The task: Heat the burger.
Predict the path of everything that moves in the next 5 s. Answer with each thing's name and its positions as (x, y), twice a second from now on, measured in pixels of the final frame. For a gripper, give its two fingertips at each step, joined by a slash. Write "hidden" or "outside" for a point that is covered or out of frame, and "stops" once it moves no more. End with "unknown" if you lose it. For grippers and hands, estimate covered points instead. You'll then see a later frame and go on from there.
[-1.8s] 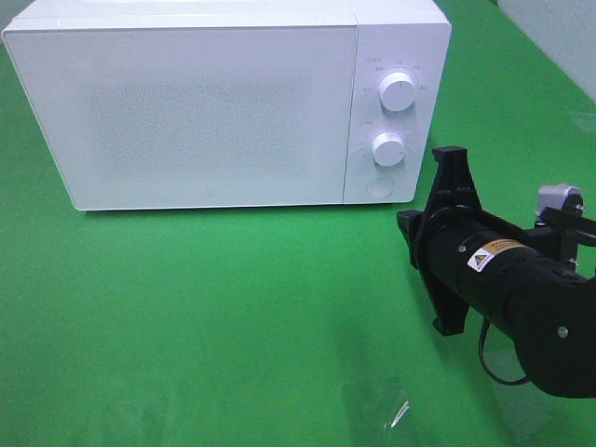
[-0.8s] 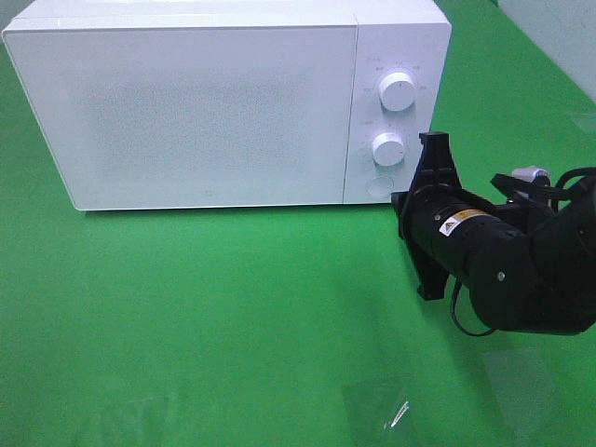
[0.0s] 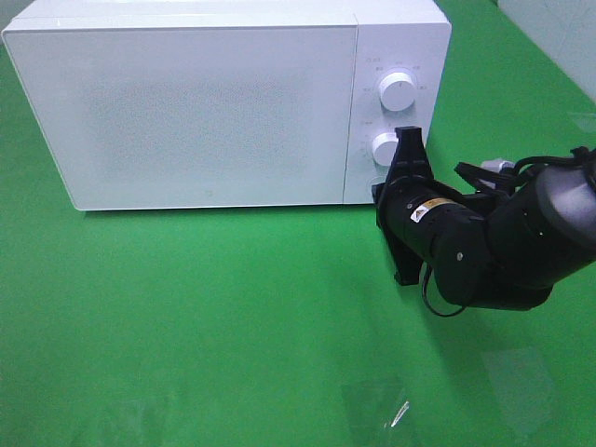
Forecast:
white microwave door: (192, 117) (192, 117) (192, 117) (192, 117) (190, 123) (188, 128) (155, 171) (129, 191) (116, 201) stops
right gripper: (375, 188)/(377, 196) (373, 184)/(375, 192) (380, 178)/(381, 185) (378, 181)/(379, 188) (377, 181)/(378, 189) (376, 181)/(377, 189) (376, 182)/(377, 189) (376, 181)/(377, 188) (375, 180)/(376, 188) (368, 198)/(367, 205) (352, 195)/(355, 201)

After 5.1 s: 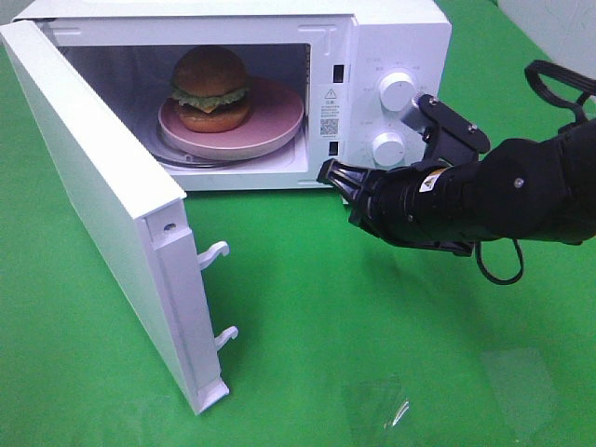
right gripper: (348, 193)/(352, 198) (371, 195)/(369, 200) (403, 184)/(391, 204) (435, 143)/(416, 189) (433, 100)/(417, 158) (404, 103)/(392, 167) (362, 103)/(352, 168) (322, 102)/(315, 166) (291, 101)/(285, 163) (270, 105)/(265, 165) (250, 112)/(246, 169)

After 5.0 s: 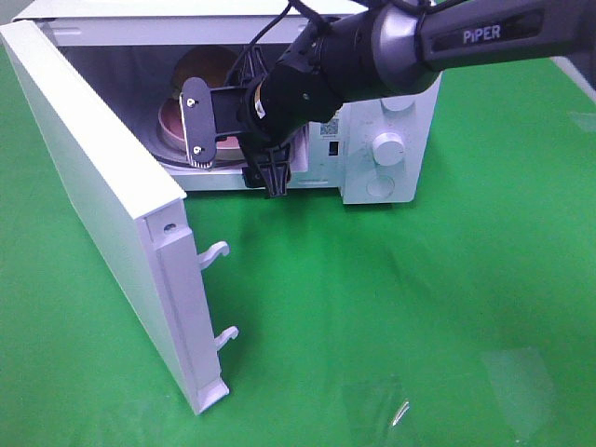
pink plate: (231, 117) (231, 117) (231, 117) (231, 117) (231, 121) (228, 118) (224, 112) (222, 115) (228, 128) (250, 142) (272, 156)
burger with lettuce: (210, 89) (210, 89) (210, 89) (210, 89) (209, 93) (203, 92) (196, 88) (190, 92) (190, 107) (218, 129) (247, 150)
right gripper: (250, 112)/(246, 169) (244, 114)/(239, 168) (238, 116)/(232, 167) (238, 126)/(233, 163) (241, 140)/(238, 158) (247, 138)/(245, 149) (255, 132)/(253, 143) (264, 137)/(263, 148) (278, 150)/(277, 161) (303, 165)/(302, 176) (327, 180)/(327, 192)

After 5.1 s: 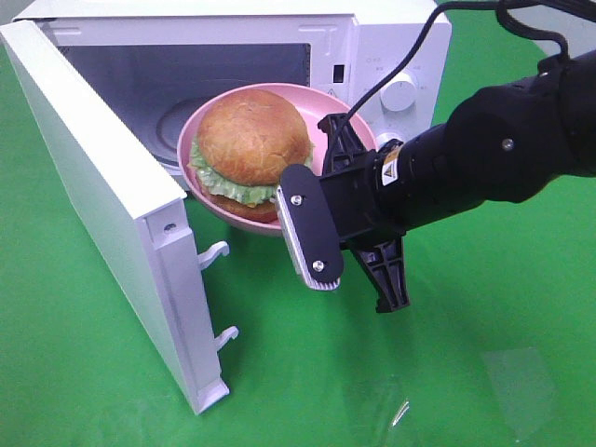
pink plate: (277, 159) (305, 173) (354, 191) (419, 218) (503, 213) (577, 212) (594, 210) hidden hidden hidden hidden
burger with lettuce: (252, 155) (278, 166) (326, 180) (396, 204) (485, 192) (562, 191) (594, 190) hidden hidden hidden hidden
right gripper: (332, 183)/(332, 195) (362, 198)/(361, 210) (413, 220)/(412, 232) (489, 250)/(487, 264) (565, 241)/(564, 254) (594, 234)/(594, 247) (594, 227)/(594, 240) outside (594, 237)/(594, 250) stops

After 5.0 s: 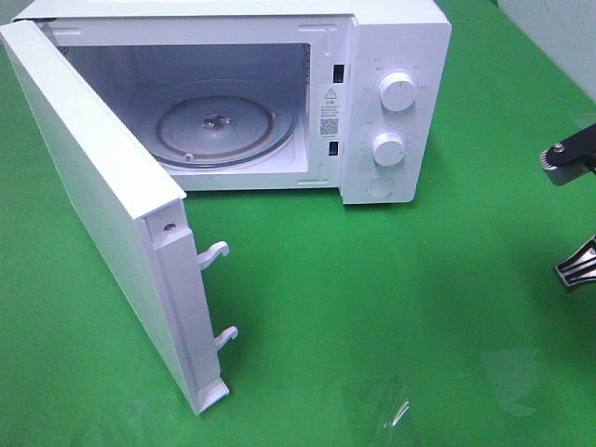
right gripper: (594, 233)/(594, 245) (594, 254)/(594, 266) (594, 273)/(594, 284) (594, 288)/(594, 300) (594, 289)/(594, 302) (594, 260)/(569, 288) (594, 228)/(589, 259) outside outside outside outside

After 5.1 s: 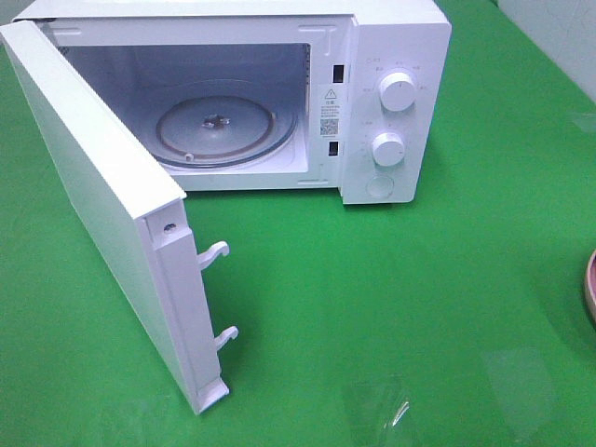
white microwave door: (116, 201) (116, 201) (116, 201) (116, 201) (116, 201) (116, 201) (116, 201) (116, 201) (126, 194) (167, 159) (187, 133)
left gripper: outside outside outside outside outside outside outside (15, 132)/(12, 184) (50, 143)/(44, 192) (114, 142)/(111, 191) (159, 126)/(161, 170)

